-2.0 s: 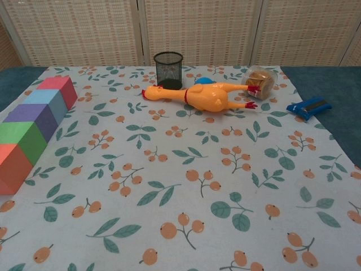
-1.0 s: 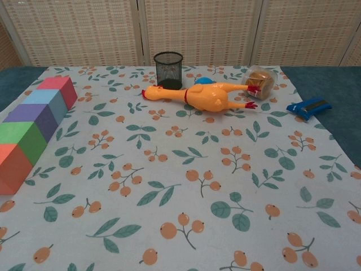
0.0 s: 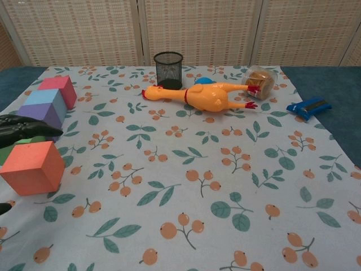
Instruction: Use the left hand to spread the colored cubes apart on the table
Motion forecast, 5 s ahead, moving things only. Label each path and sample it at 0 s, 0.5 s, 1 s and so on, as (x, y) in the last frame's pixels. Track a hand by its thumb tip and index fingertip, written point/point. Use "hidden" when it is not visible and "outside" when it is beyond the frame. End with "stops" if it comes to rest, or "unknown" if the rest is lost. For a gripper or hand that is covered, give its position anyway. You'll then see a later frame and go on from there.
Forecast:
orange cube: (33, 168) (33, 168) (33, 168) (44, 164) (106, 146) (157, 146) (158, 154) stops
green cube: (19, 145) (17, 146) (17, 146) (17, 146) (17, 146) (17, 146) (17, 146) (14, 147) (2, 146) stops
five-fingered robot hand: (11, 207)/(62, 133) (32, 186)/(72, 133) (38, 181)/(72, 132) (50, 175)/(83, 125) (107, 162)/(139, 108) (132, 161)/(161, 112) (75, 151)/(101, 101) (35, 165)/(62, 116) (5, 166)/(30, 115) outside outside

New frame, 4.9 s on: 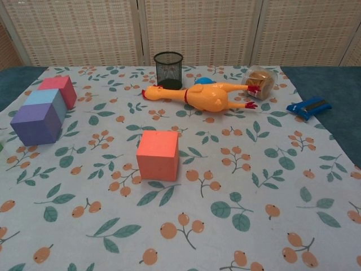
purple cube: (37, 124) (37, 124) (37, 124) (37, 124) (37, 124) (37, 124) (55, 119) (68, 121) stops
five-fingered robot hand: outside outside outside outside outside (0, 134)/(14, 91) (29, 132)/(46, 92) (77, 128)/(101, 80) (78, 133)/(102, 91) (78, 134)/(100, 95) (78, 133)/(99, 94)

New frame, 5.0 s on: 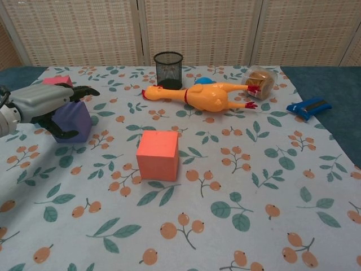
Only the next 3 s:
purple cube: (68, 122) (59, 138) stops
light blue cube: (46, 107) (46, 107) (46, 107) (46, 107) (57, 107) (75, 105) (77, 104)
five-fingered robot hand: (78, 133)/(99, 94) (62, 143)/(92, 97) (35, 110)/(51, 66) (28, 102)/(36, 63) (51, 110)/(56, 74) (87, 114)/(99, 71) (102, 118)/(121, 67)

